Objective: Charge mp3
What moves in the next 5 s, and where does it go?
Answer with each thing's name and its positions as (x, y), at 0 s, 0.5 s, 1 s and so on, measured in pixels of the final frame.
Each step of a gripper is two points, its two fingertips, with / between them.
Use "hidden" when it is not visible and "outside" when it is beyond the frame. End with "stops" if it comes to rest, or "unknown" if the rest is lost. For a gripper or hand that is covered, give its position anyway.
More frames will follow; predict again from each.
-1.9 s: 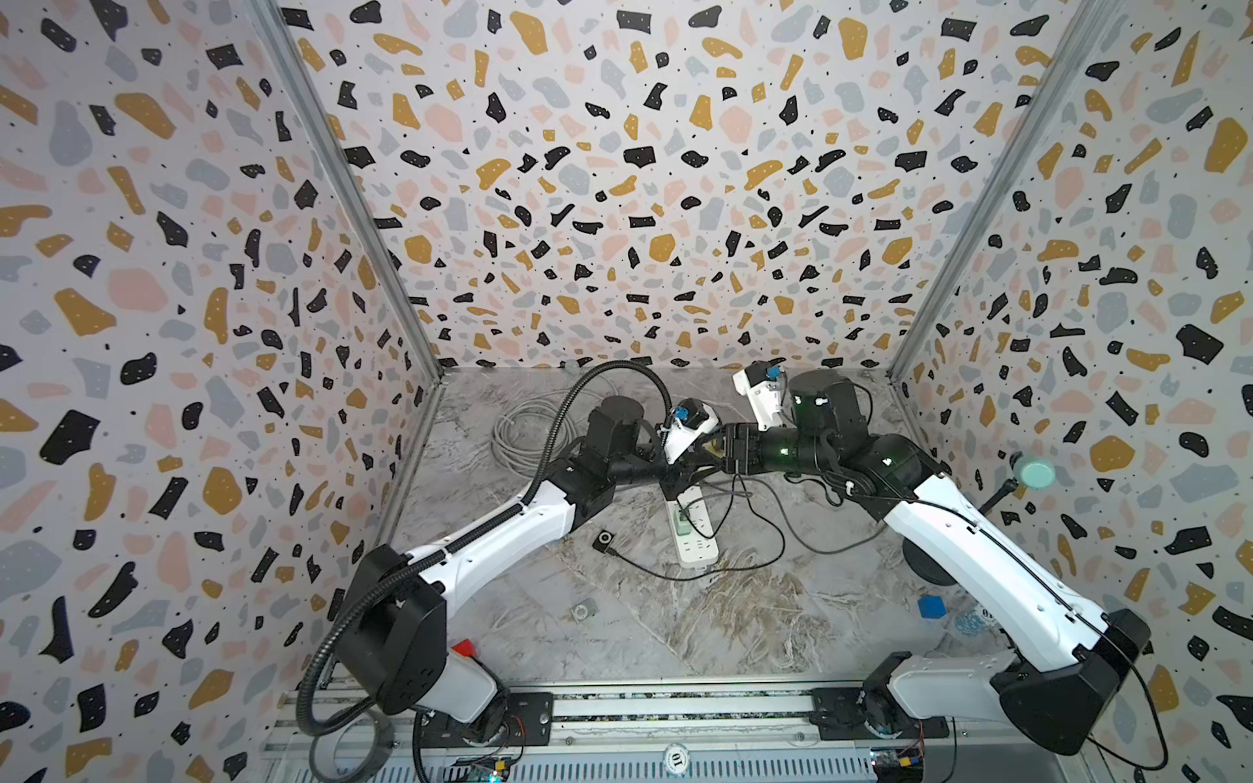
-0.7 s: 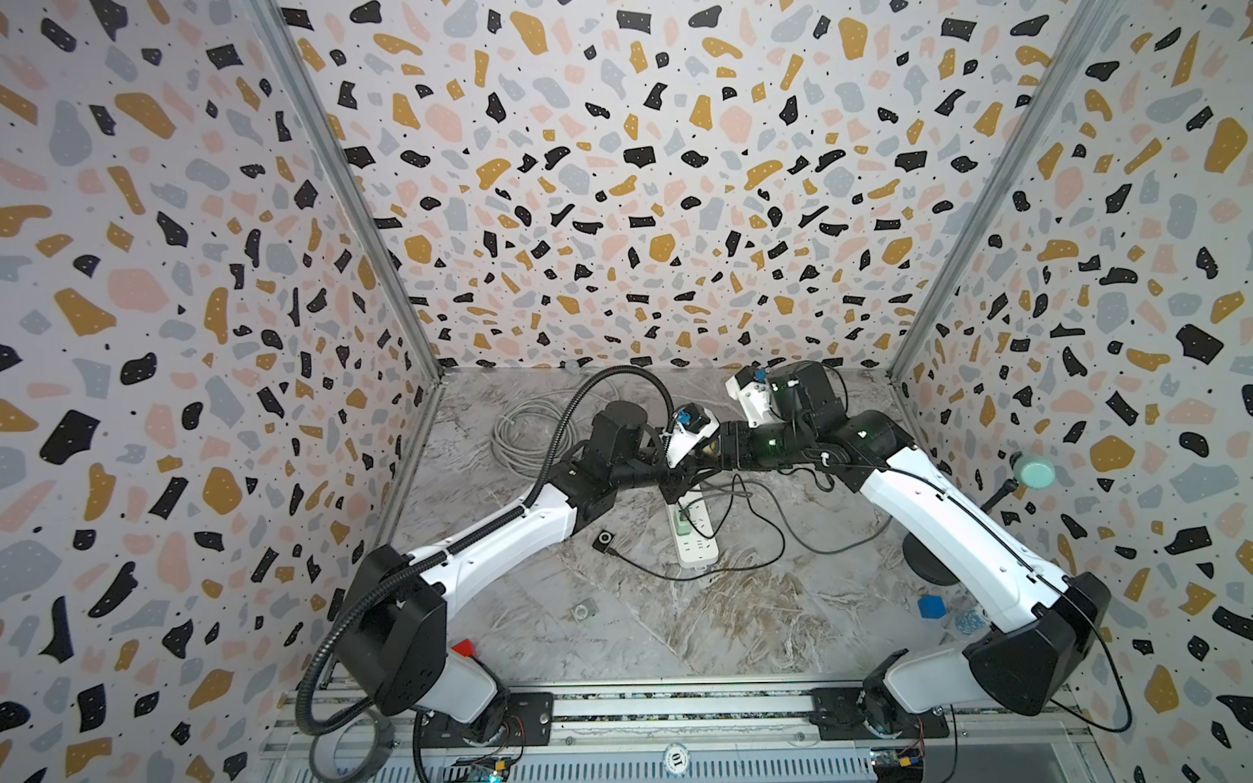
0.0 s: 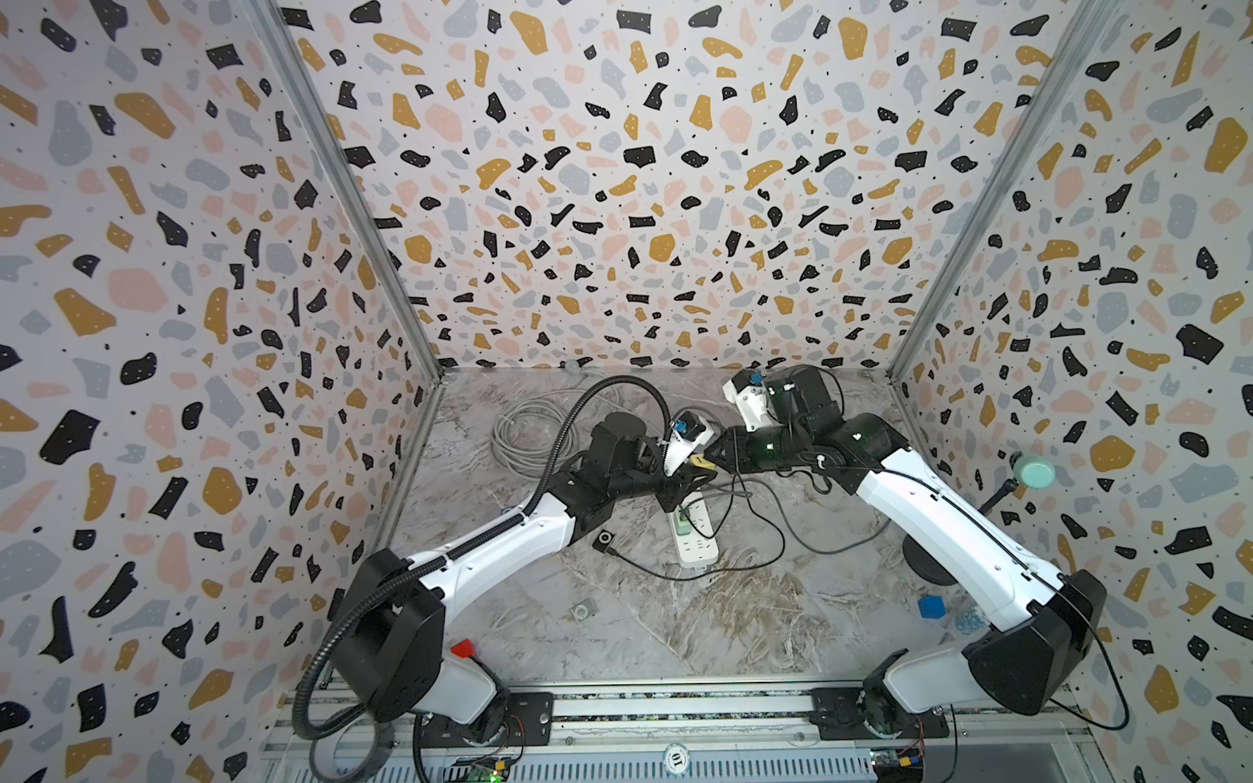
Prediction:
robot's right gripper: (701, 455)/(708, 455) (694, 452)/(707, 453) (709, 447)/(721, 450) (717, 452)/(719, 453) (712, 456)/(715, 457) (703, 459)/(713, 461) (701, 467)/(721, 472) (703, 466)/(728, 473) (698, 466)/(717, 471) (697, 469)/(713, 472) (715, 465)/(731, 472)

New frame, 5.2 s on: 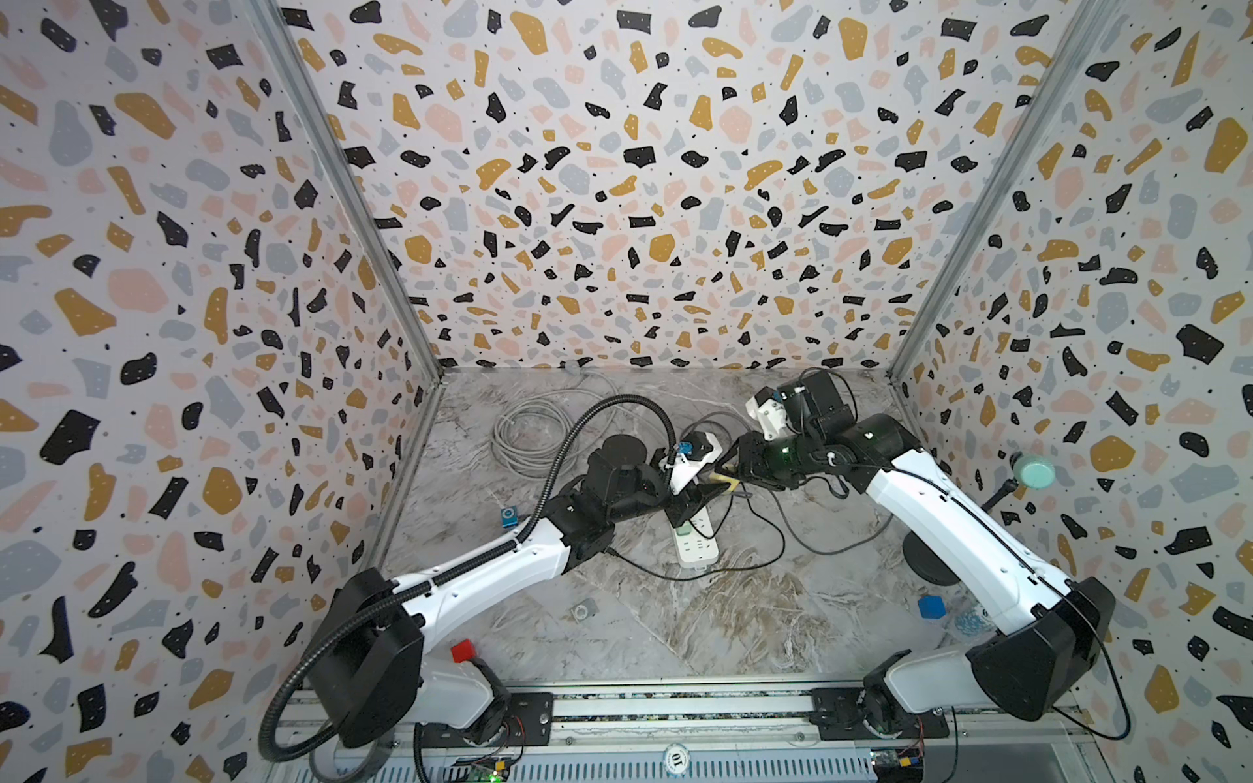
yellow USB charger: (722, 480) (725, 482) (728, 487) (727, 494) (719, 510) (711, 526) (696, 546) (681, 556) (694, 538) stops
robot's left gripper: (717, 464)/(729, 486) (720, 475)/(728, 489) (722, 478)/(728, 491) (720, 482)/(726, 495) (715, 484)/(721, 497) (686, 464)/(706, 486) (572, 469)/(619, 470) (561, 469)/(610, 469) (558, 476)/(606, 477) (556, 484)/(604, 486) (558, 484)/(606, 488)
robot's right gripper: (715, 467)/(731, 473) (715, 471)/(732, 478) (715, 474)/(733, 480) (711, 480)/(733, 488) (713, 489)/(729, 494) (726, 480)/(745, 484) (678, 551)/(695, 541) (678, 553)/(686, 533) (693, 550)/(692, 529) (701, 546)/(700, 526) (705, 545)/(704, 525)

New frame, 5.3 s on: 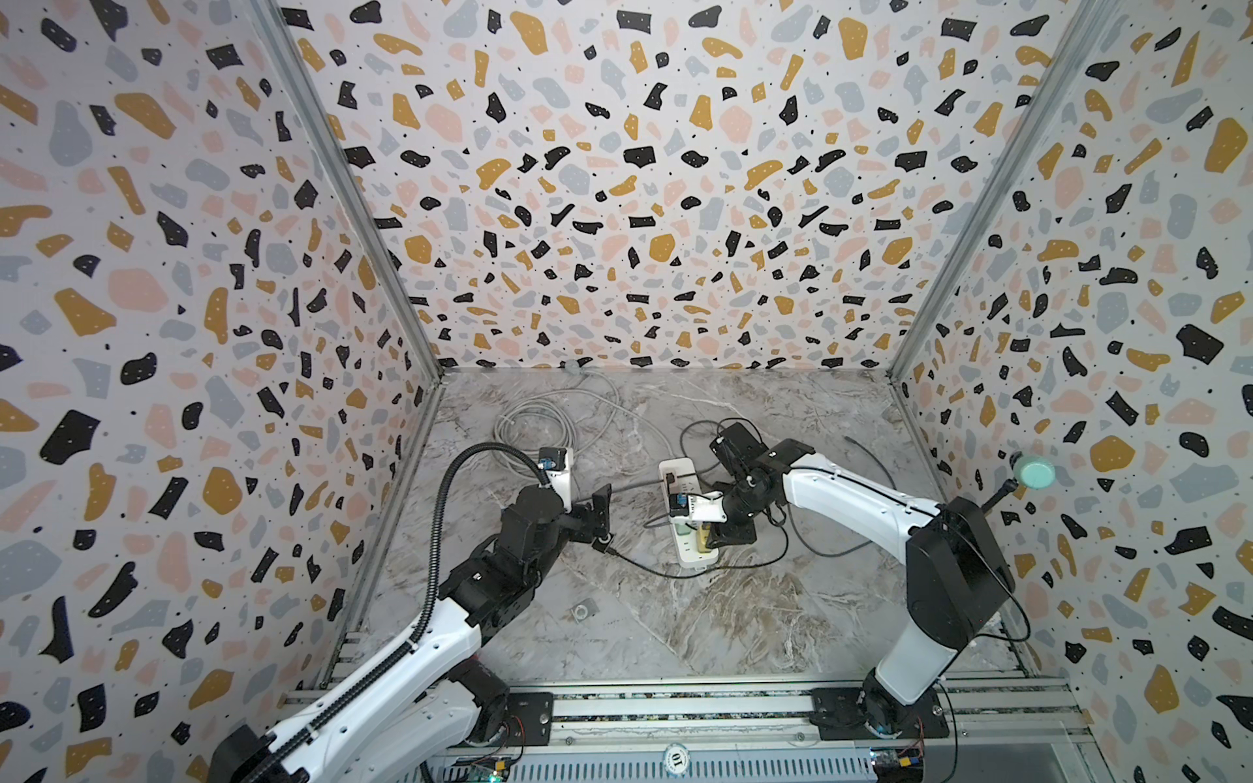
yellow USB charger: (703, 534) (701, 532) (699, 530) (703, 533) (702, 534) (685, 533) (662, 539) (645, 547) stops
white power strip: (687, 515) (687, 515) (687, 515) (687, 515) (686, 514) (677, 511) (663, 513) (650, 518) stops
blue mp3 player: hidden (509, 517) (509, 517) (509, 517) (509, 516) (506, 514) (499, 511) (491, 505) stops
black charging cable: (717, 540) (717, 540) (717, 540) (717, 540) (716, 540) (713, 540) (702, 541) (691, 544) stops
robot's left gripper: (559, 482)/(607, 487) (559, 488)/(607, 494) (558, 491)/(606, 498) (557, 492)/(605, 498) (558, 493)/(605, 501) (561, 496)/(608, 504) (572, 505)/(614, 513) (576, 526)/(613, 532) (595, 544)/(625, 548) stops
robot's right gripper: (706, 545)/(704, 526) (704, 544)/(702, 525) (700, 543)/(699, 525) (708, 541)/(707, 522) (707, 543)/(705, 525) (689, 544)/(688, 525) (667, 546)/(669, 529) (644, 561)/(649, 545) (636, 562)/(644, 546) (629, 558)/(643, 540) (635, 562)/(657, 541)

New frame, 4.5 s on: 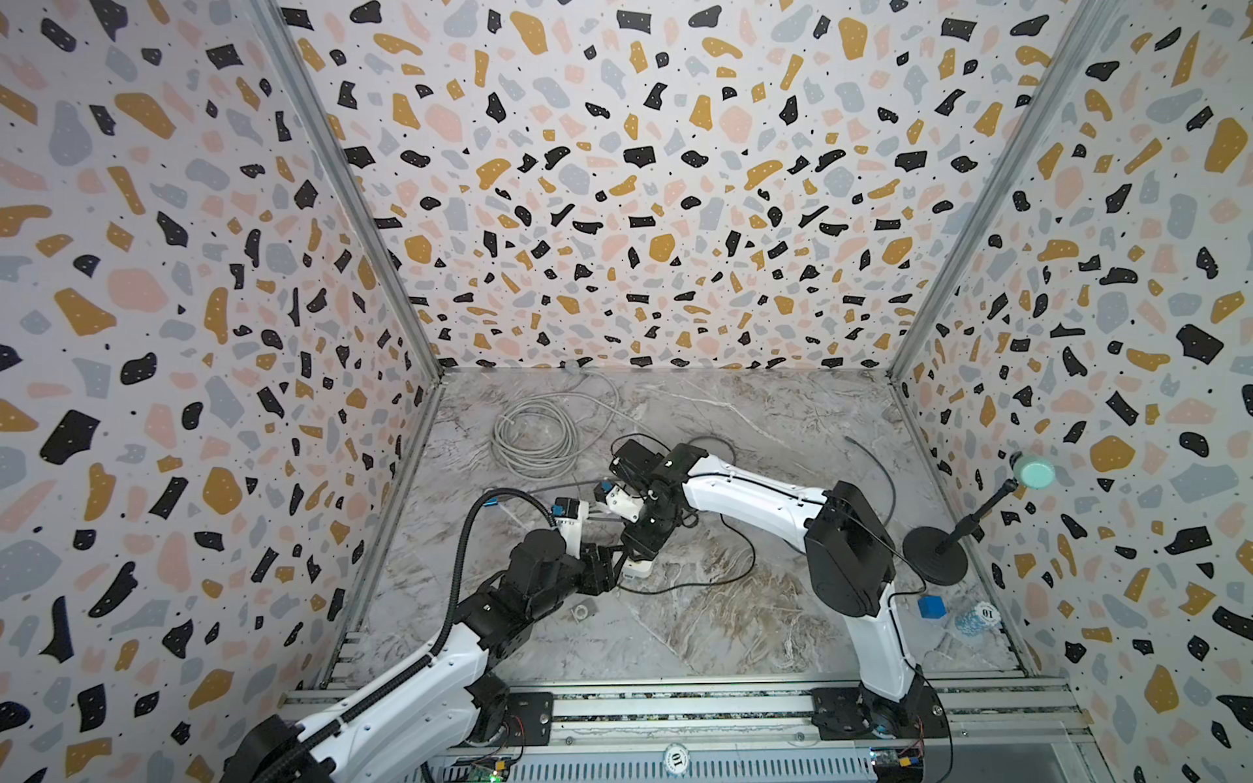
robot's left gripper: (595, 546)/(625, 548) (598, 539)/(629, 540) (617, 541)/(638, 542) (624, 542)/(643, 543) (628, 544)/(642, 546) (635, 545)/(642, 545) (634, 543)/(639, 543) (619, 523)/(649, 522) (623, 437)/(665, 444) stops
robot's right gripper: (629, 558)/(643, 540) (635, 562)/(657, 541) (670, 513)/(696, 505) (689, 506)/(716, 502) (690, 504)/(718, 500) (692, 502)/(719, 499) (692, 502)/(719, 499) (762, 455)/(791, 466) (859, 441)/(884, 450) stops

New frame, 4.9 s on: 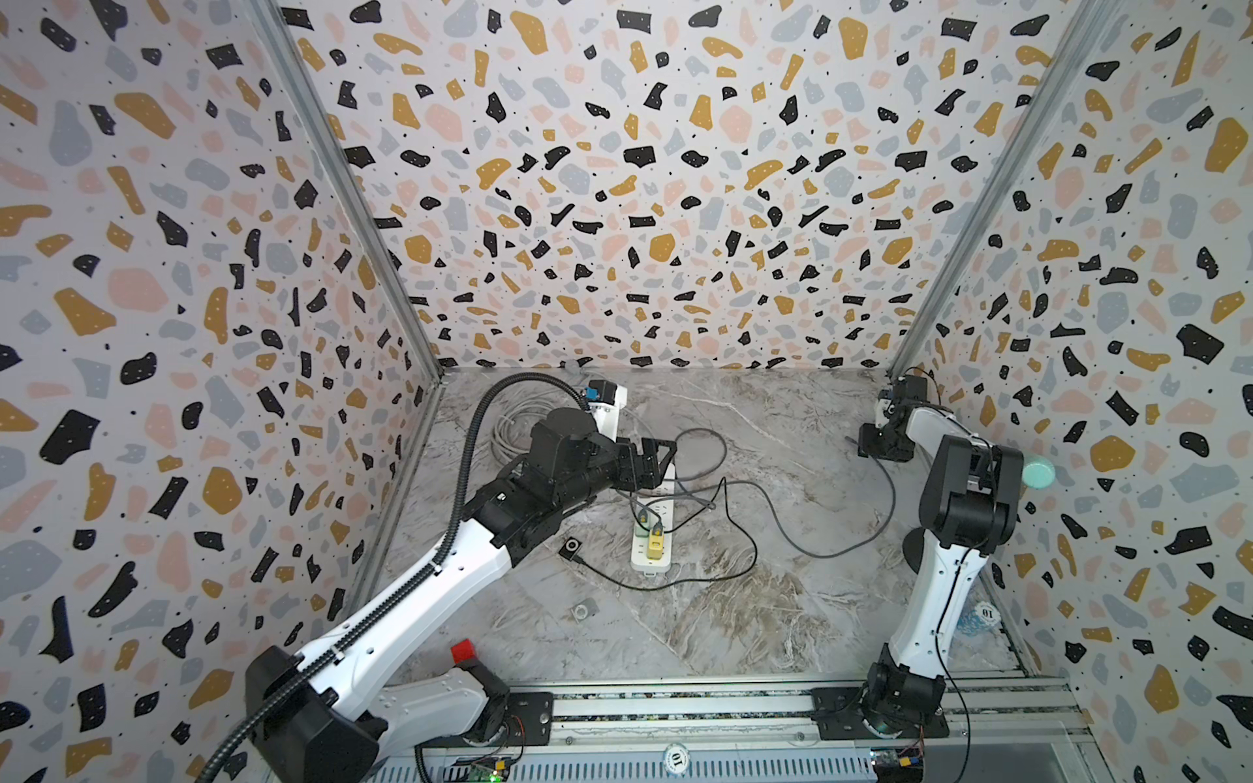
grey charging cable: (777, 499) (760, 507) (713, 519) (705, 521) (702, 521) (701, 521) (697, 518) (693, 514) stops
robot's left gripper: (631, 442)/(674, 447) (635, 441)/(677, 444) (666, 407)/(693, 397) (635, 402)/(657, 379) (636, 439)/(655, 419) (641, 445)/(652, 433) (646, 435)/(647, 433) (655, 409)/(656, 407) stops
robot's right gripper: (859, 447)/(882, 451) (833, 451)/(833, 451) (698, 457)/(698, 457) (679, 437)/(679, 437) (668, 441)/(668, 441) (660, 454)/(660, 453) (653, 463)/(664, 449) (672, 445)/(688, 424) (663, 436)/(673, 420) (659, 424)/(665, 414) (658, 424)/(663, 416)

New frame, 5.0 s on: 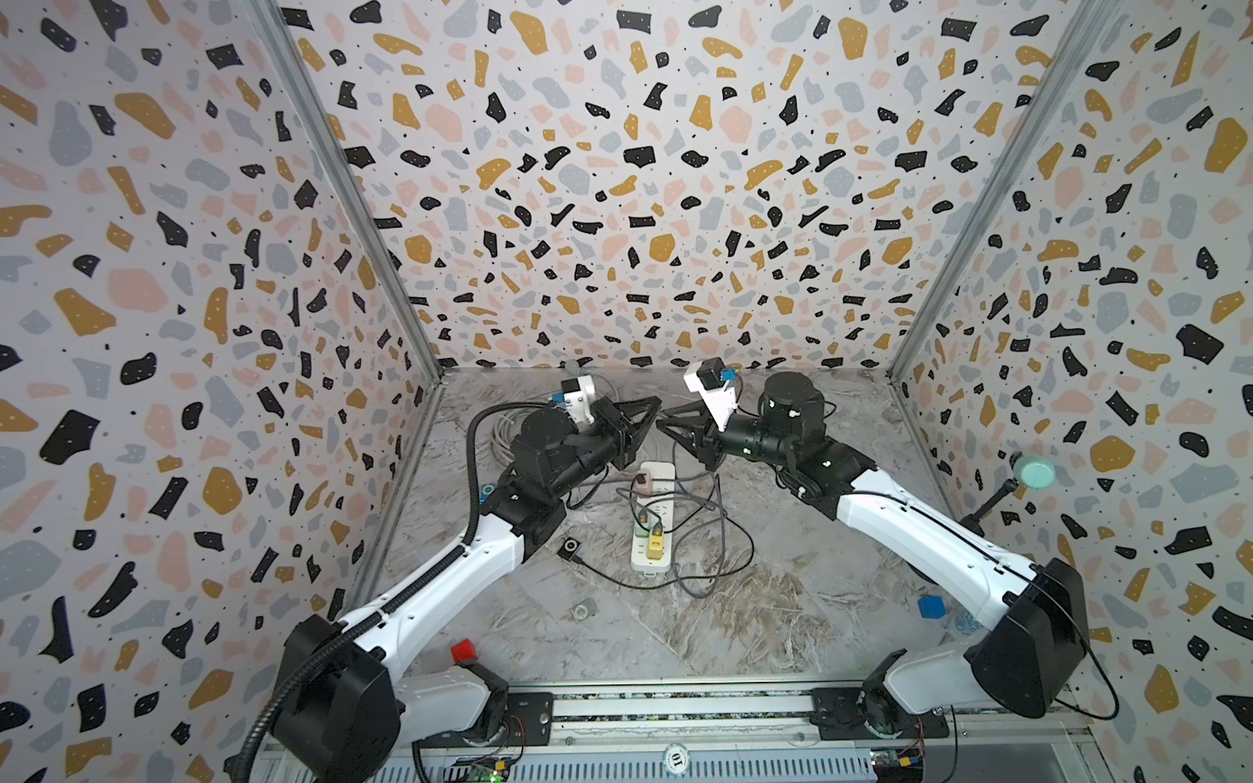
grey charging cable: (689, 509) (692, 511) (694, 514) (700, 518) (706, 521) (713, 523) stops
robot's left gripper: (658, 404)/(658, 402) (658, 406)/(659, 404) (611, 405)/(621, 378) (601, 417)/(617, 397) (532, 481)/(565, 463) (553, 582)/(578, 556) (587, 607)/(591, 571) (584, 629)/(589, 599) (582, 627)/(587, 596) (573, 613)/(577, 585) (578, 609)/(585, 586)
robot's right gripper: (658, 424)/(663, 416) (660, 419)/(661, 418) (665, 433)/(666, 431) (681, 452)/(681, 450) (681, 465)/(682, 464) (692, 472)/(692, 470) (691, 481)/(692, 479) (691, 487)/(692, 485) (690, 491)/(691, 489) stops

